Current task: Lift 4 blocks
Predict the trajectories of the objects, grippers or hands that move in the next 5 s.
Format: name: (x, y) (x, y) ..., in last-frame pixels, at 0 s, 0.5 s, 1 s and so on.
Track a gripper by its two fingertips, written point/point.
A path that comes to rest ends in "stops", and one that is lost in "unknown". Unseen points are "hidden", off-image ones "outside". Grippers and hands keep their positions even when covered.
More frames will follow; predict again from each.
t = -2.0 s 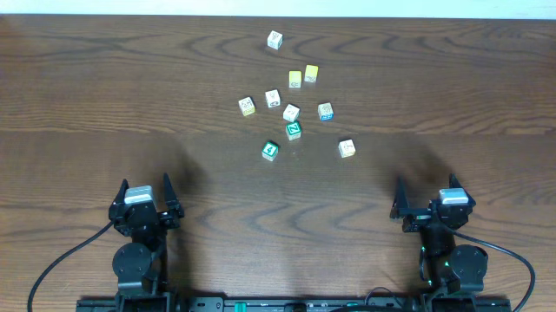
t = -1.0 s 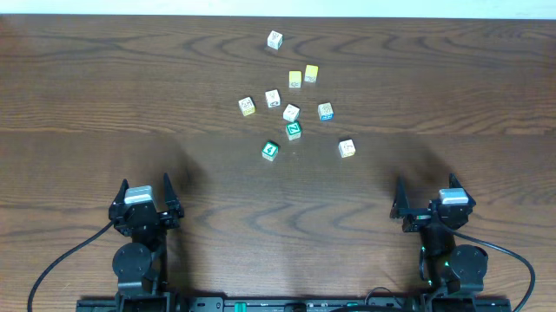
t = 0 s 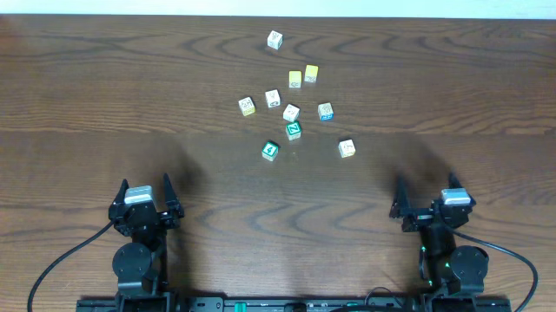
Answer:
robot's right gripper: (399, 177)/(446, 174) (375, 187)/(407, 178) (358, 201)/(390, 186) (367, 156)/(405, 145) (384, 133)/(426, 133) (354, 136)/(394, 131) (334, 138)/(369, 130) (336, 154)/(362, 146) (342, 148)/(355, 144) (344, 146)/(357, 143) (356, 148)/(364, 146)

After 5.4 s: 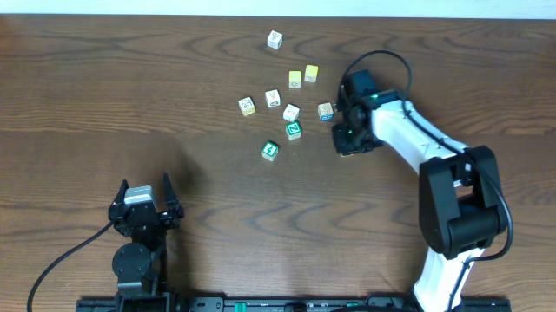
cream block with yellow side: (346, 148) (329, 168) hidden hidden hidden hidden hidden hidden hidden hidden (328, 191)
robot's right gripper: (342, 149)/(351, 147) (327, 168)/(336, 167) (326, 178)/(335, 177) (322, 194)/(331, 194) (329, 199)/(338, 200) (323, 191)/(332, 191) (315, 194)/(342, 195) (313, 191)/(336, 188) (310, 191)/(336, 185) (300, 177)/(335, 166) (315, 123)/(352, 113)

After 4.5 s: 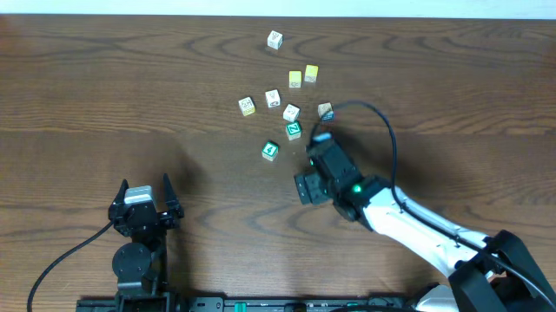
robot's right gripper: (300, 177)/(335, 166) (315, 123)/(352, 113) (304, 108)/(333, 100) (330, 111)/(351, 108) (321, 114)/(341, 109) (316, 113)/(337, 109) (323, 114)/(337, 112) (323, 110)/(342, 109) (316, 114)/(329, 113) (310, 114)/(334, 111) (314, 118)/(335, 114)

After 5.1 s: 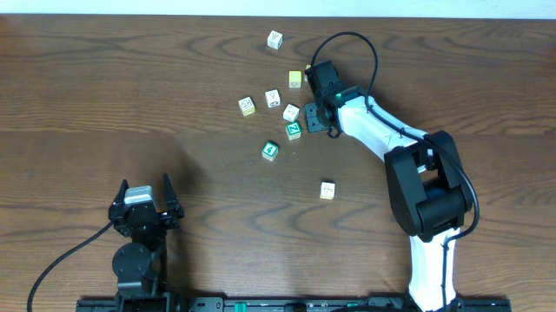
robot's right gripper: (314, 118)/(335, 115) (312, 110)/(334, 107) (317, 112)/(333, 110) (320, 110)/(328, 109) (334, 99)/(343, 98) (372, 153)/(383, 154) (351, 186)/(360, 187) (342, 183)/(351, 184) (340, 185)/(349, 186) (337, 192)/(354, 194) (333, 183)/(353, 184)

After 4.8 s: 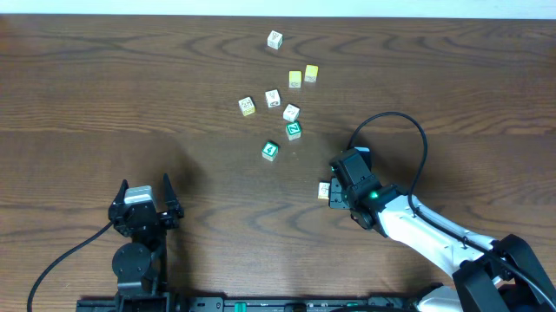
robot's right gripper: (335, 187)/(353, 189) (334, 160)/(356, 160) (321, 125)/(345, 121) (289, 134)/(315, 123) (288, 127)/(308, 118) (278, 138)/(295, 129) (283, 134)/(298, 126) (283, 125)/(295, 119) (286, 129)/(296, 124) stops

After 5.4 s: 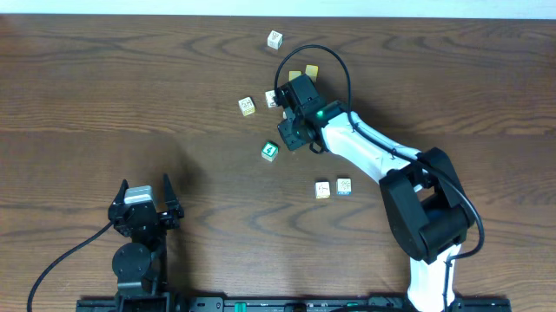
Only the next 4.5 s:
robot's right gripper: (291, 131)/(298, 127) (309, 119)/(317, 115) (348, 136)/(357, 134) (365, 141)/(374, 139) (382, 177)/(391, 177) (375, 186)/(385, 186) (365, 180)/(375, 181) (357, 182)/(366, 182) (353, 182)/(363, 181) (351, 182)/(360, 181)

